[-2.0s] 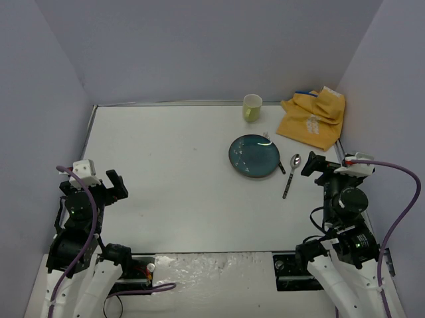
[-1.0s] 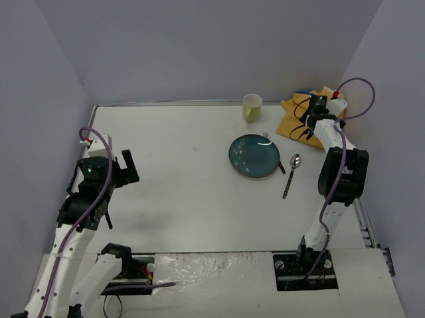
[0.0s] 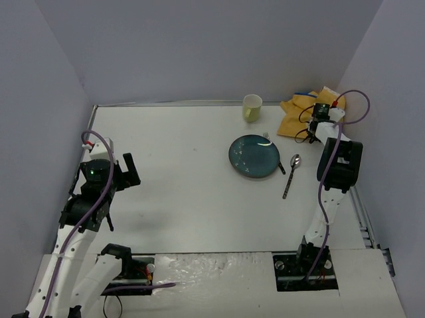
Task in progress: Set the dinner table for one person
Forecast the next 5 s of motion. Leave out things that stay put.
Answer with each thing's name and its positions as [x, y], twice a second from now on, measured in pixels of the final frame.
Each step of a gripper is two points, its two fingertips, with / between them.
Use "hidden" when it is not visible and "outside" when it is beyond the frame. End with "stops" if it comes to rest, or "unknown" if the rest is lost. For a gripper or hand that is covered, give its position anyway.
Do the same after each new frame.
orange cloth placemat: [313, 115] [289, 115] [253, 126] [170, 138] [157, 191] [161, 195] [161, 195] [161, 195] [161, 195] [160, 194] [154, 185]
robot's left gripper: [109, 176]/[135, 170] [110, 170]/[135, 165] [106, 165]/[132, 159] [91, 163]/[120, 156] [96, 184]/[123, 176] [152, 184]/[176, 186] [201, 202]/[217, 212] [211, 215]/[226, 223] [210, 225]/[220, 229] [215, 224]/[215, 224] [194, 168]/[194, 168]
robot's right gripper: [314, 135]/[314, 135] [317, 79]/[317, 79] [262, 76]/[262, 76] [161, 105]/[161, 105] [198, 183]/[205, 178] [225, 156]/[244, 153] [271, 151]/[292, 158] [273, 156]/[294, 164] [272, 161]/[292, 169] [268, 164]/[288, 170] [234, 179]/[253, 178]

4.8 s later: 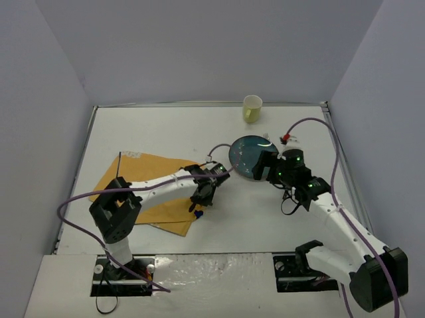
orange cloth placemat: [151, 189] [157, 182] [158, 178] [159, 175] [159, 173] [158, 171] [153, 148] [148, 132] [155, 143] [165, 98] [146, 98]
robot's left gripper: [202, 202]/[202, 202] [175, 153]/[175, 153] [161, 145]/[161, 145] [157, 136]/[157, 136] [155, 130]/[155, 130] [150, 125]/[150, 125] [121, 104]/[121, 104] [55, 95]/[55, 95] [73, 94]/[73, 94] [84, 63]/[84, 63] [75, 91]/[75, 91]
robot's right gripper: [253, 170]/[272, 172] [212, 188]/[229, 183] [185, 197]/[202, 192] [190, 203]/[206, 199] [191, 203]/[201, 200] [195, 202]/[195, 202] [220, 153]/[220, 153] [236, 108]/[236, 108] [227, 98]/[227, 98] [226, 61]/[226, 61] [213, 97]/[213, 97]

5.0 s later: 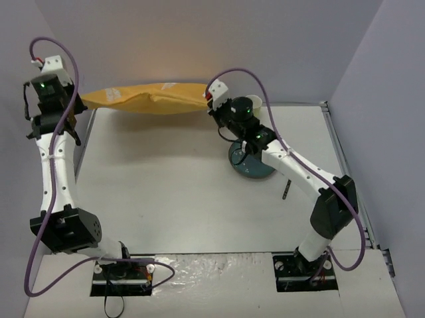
orange cloth placemat: [145, 99] [160, 138] [165, 147] [164, 155] [163, 156] [163, 156] [164, 156] [160, 155] [156, 154] stops
robot's left gripper: [78, 99]/[78, 99] [89, 161]/[89, 161] [84, 162]/[84, 162] [72, 180]/[83, 174] [88, 164]/[103, 157] [102, 152]/[113, 147] [115, 150]/[120, 147] [107, 144]/[111, 142] [99, 144]/[104, 141] [97, 140]/[113, 132] [117, 170]/[132, 162]
robot's right gripper: [210, 105]/[210, 105] [201, 182]/[201, 182] [209, 182]/[209, 182] [213, 197]/[221, 189] [212, 169]/[223, 164] [215, 186]/[222, 183] [218, 191]/[224, 188] [222, 190]/[228, 187] [209, 165]/[217, 162] [198, 132]/[208, 128] [205, 144]/[214, 140]

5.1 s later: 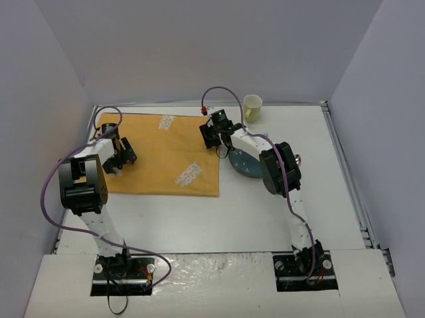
orange cloth placemat: [155, 154] [155, 152] [157, 149] [157, 148] [157, 148] [158, 148] [160, 146] stops
robot's left gripper: [117, 170]/[132, 162] [119, 167]/[133, 158] [125, 164]/[139, 154] [159, 139]/[179, 137] [180, 148]/[198, 148] [185, 143]/[203, 143] [187, 139]/[204, 139] [186, 138]/[204, 138] [182, 135]/[202, 133] [195, 159]/[213, 155] [226, 166]/[240, 158]
robot's right gripper: [207, 143]/[215, 139] [212, 133]/[220, 130] [211, 122]/[224, 117] [231, 97]/[254, 93] [257, 150]/[278, 154] [257, 158]/[277, 164] [258, 158]/[277, 165] [258, 158]/[277, 165] [263, 153]/[281, 161] [262, 158]/[277, 167] [264, 154]/[280, 163]

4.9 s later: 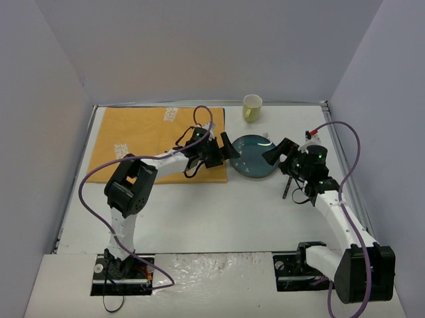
dark teal plate: [254, 156] [254, 156] [254, 156] [257, 155] [248, 143] [217, 130] [175, 129] [158, 133] [160, 139] stops
robot's left gripper: [225, 162]/[240, 155] [234, 164]/[247, 157] [239, 164]/[248, 157] [242, 161]/[243, 161] [240, 158]/[240, 158] [197, 131]/[198, 130] [142, 138]/[142, 138] [146, 144]/[147, 144] [149, 148]/[149, 147] [149, 152]/[151, 148] [135, 159]/[144, 143]
robot's right gripper: [264, 155]/[279, 163] [264, 156]/[280, 164] [264, 156]/[280, 164] [265, 156]/[281, 164] [265, 153]/[282, 160] [267, 136]/[283, 141] [262, 140]/[279, 146] [261, 140]/[277, 146] [261, 140]/[277, 146] [261, 141]/[277, 147] [263, 139]/[281, 144]

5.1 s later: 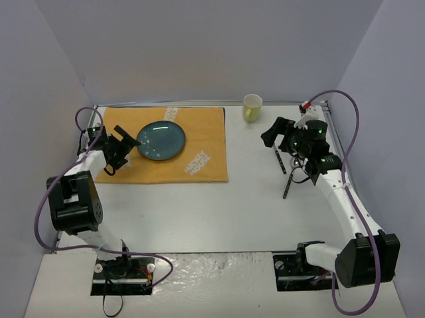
pale yellow-green mug: [252, 108] [252, 108] [252, 108] [252, 108] [252, 108] [252, 108] [248, 109] [238, 112] [226, 108] [212, 101] [212, 105]
robot's left gripper: [129, 160]/[141, 145] [113, 170]/[134, 160] [111, 181]/[134, 174] [113, 180]/[136, 173] stops
robot's right gripper: [262, 135]/[281, 139] [253, 114]/[275, 116] [245, 114]/[259, 115] [243, 119]/[253, 121] [244, 110]/[252, 112] [247, 114]/[250, 115] [251, 117]/[253, 118] [244, 119]/[246, 119] [225, 99]/[227, 99] [215, 105]/[217, 104] [214, 107]/[215, 107]

